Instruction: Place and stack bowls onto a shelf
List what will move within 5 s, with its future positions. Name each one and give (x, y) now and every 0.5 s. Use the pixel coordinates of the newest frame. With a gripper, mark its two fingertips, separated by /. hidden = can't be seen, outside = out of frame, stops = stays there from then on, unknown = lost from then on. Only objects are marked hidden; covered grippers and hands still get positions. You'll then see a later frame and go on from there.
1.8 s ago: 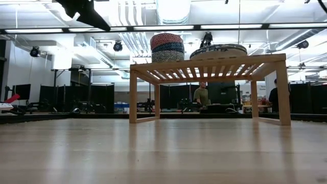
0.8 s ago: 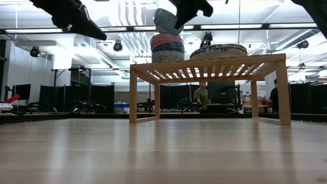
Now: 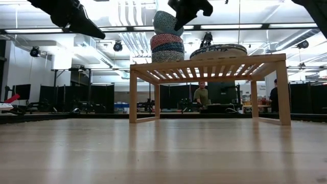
teal patterned bowl: (168, 25) (170, 30) (167, 35) stops
wide white paper bowl: (3, 108) (3, 108) (3, 108) (3, 108) (3, 108) (3, 108) (4, 111) (4, 111) (5, 112) (25, 81) (59, 43)
robot's left gripper: (104, 35)/(104, 36) (104, 35)/(104, 36) (104, 36)/(104, 37) (105, 35)/(105, 36) (107, 34)/(109, 32) (89, 73)/(91, 67) (6, 106)/(6, 102) outside outside outside (72, 8)/(72, 8)
robot's right gripper: (182, 29)/(181, 29) (183, 33)/(183, 33) (185, 31)/(182, 31) (195, 14)/(194, 16) outside outside outside outside outside outside outside

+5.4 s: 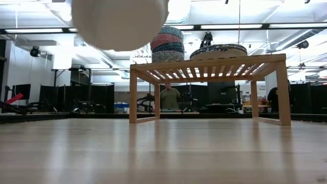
wide white paper bowl: (120, 16) (166, 5) (202, 2) (210, 12) (218, 23) (222, 35) (221, 38) (220, 42) (219, 45) (219, 48) (218, 50)
robot's left gripper: outside outside outside outside (221, 19)/(221, 19) (218, 21)/(218, 24) (217, 17)/(219, 21) outside outside outside outside
robot's right gripper: outside outside outside outside outside outside outside outside (210, 8)/(210, 8) (218, 22)/(218, 22) (217, 17)/(217, 17)

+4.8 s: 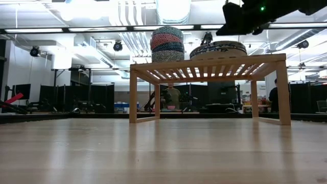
robot's left gripper: outside (112, 9)/(108, 7) (104, 28)/(104, 27) (92, 42)/(92, 42) (82, 35)/(82, 35) (84, 42)/(84, 42) (86, 46)/(86, 46) stops
robot's right gripper: (220, 32)/(220, 32) (218, 6)/(218, 6) (230, 12)/(230, 12) (255, 13)/(255, 13) (262, 22)/(262, 22) (265, 25)/(265, 25) (264, 40)/(264, 40) stops

